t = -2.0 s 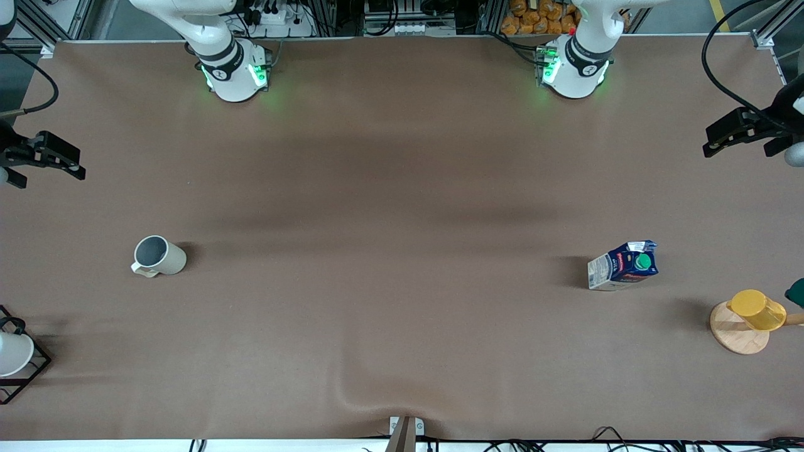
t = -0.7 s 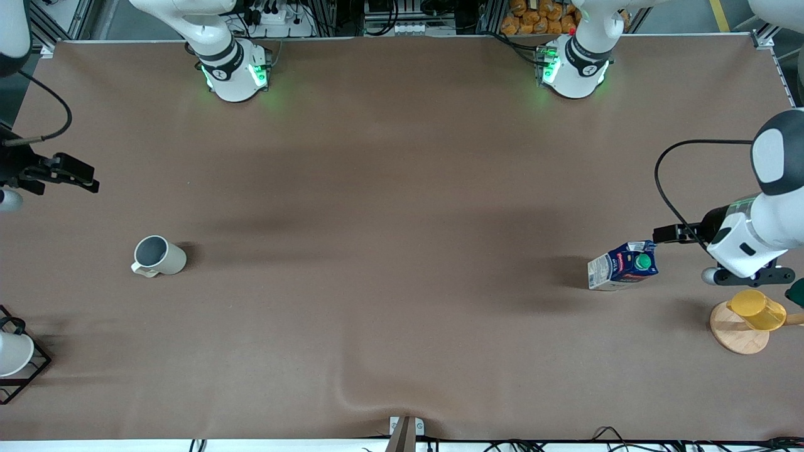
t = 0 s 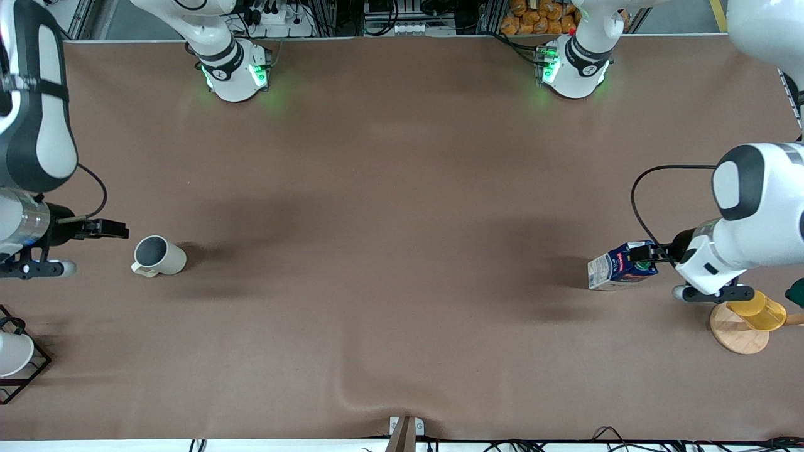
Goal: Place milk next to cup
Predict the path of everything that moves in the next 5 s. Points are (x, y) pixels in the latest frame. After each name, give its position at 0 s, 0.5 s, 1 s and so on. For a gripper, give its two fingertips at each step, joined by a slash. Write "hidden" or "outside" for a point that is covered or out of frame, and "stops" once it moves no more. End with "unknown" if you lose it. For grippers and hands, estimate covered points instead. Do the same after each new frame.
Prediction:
grey mug: (160, 256) (160, 256) (160, 256) (162, 254) (165, 253) (175, 250) (234, 246) (291, 241) (328, 245) (365, 248) (398, 251)
blue and white milk carton: (623, 266) (623, 266) (623, 266) (623, 267) (622, 269) (620, 269) (606, 262) (590, 253) (565, 238) (539, 223) (511, 208)
robot's left gripper: (634, 259)/(673, 257) (626, 260)/(665, 259) (623, 260)/(661, 259) (625, 260)/(649, 259) (628, 261)/(644, 260) (630, 264)/(646, 263) (628, 258)/(645, 259) (600, 241)/(618, 244) (566, 221)/(584, 227) (551, 209)/(569, 215) (513, 189)/(531, 194)
robot's right gripper: (84, 235)/(125, 234) (84, 249)/(122, 247) (106, 261)/(137, 260) (121, 255)/(146, 254) (141, 254)/(142, 254) (150, 247)/(152, 247) (202, 240)/(204, 241) (278, 232)/(280, 233) (358, 234)/(359, 235) (389, 237)/(391, 239) (373, 230)/(389, 247)

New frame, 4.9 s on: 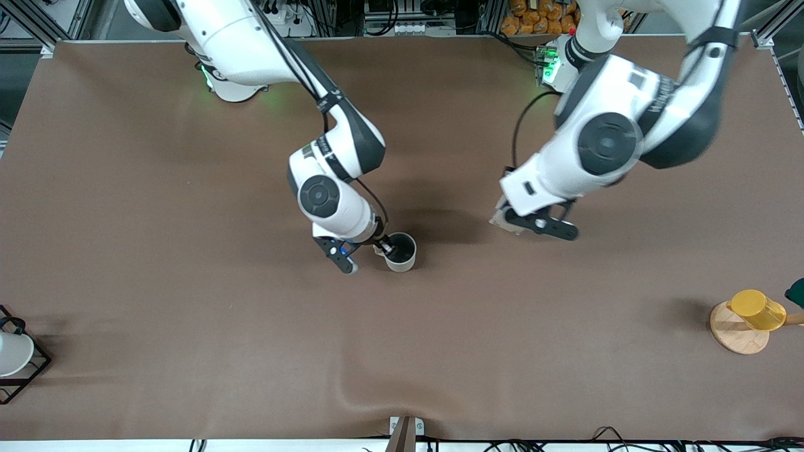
blue and white milk carton: (516, 210) (469, 192) (432, 190) (408, 195) (402, 198) (400, 202) stops
robot's left gripper: (520, 191)/(538, 196) (458, 170)/(475, 174) (415, 177)/(432, 177) (396, 181)/(412, 181) (390, 189)/(406, 188) (390, 195)/(406, 194) (385, 198)/(415, 197) (385, 176)/(426, 175) (499, 184)/(546, 170) (595, 208)/(643, 193) (648, 206)/(699, 193)
robot's right gripper: (378, 233)/(392, 247) (315, 229)/(343, 254) (218, 241)/(252, 259) (132, 253)/(169, 261) (72, 237)/(113, 243) (67, 199)/(109, 206) (69, 181)/(111, 187) stops

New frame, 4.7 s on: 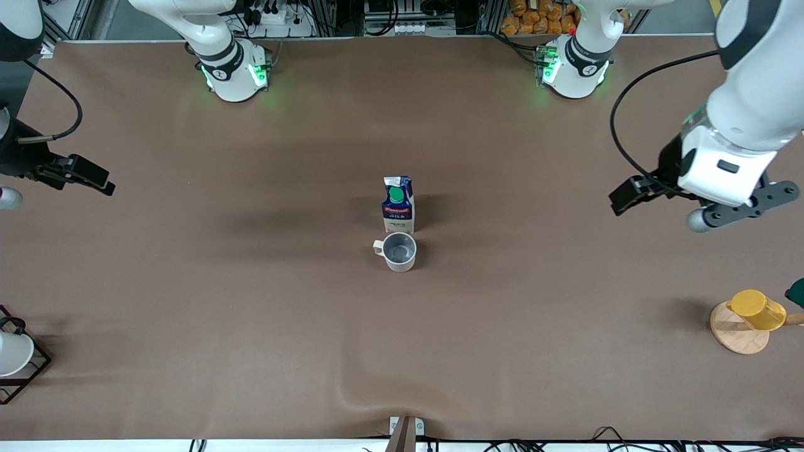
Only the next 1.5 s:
robot's left gripper: (615, 211)/(662, 195) (661, 193)/(714, 182) (691, 171)/(745, 161) (689, 155)/(742, 147)

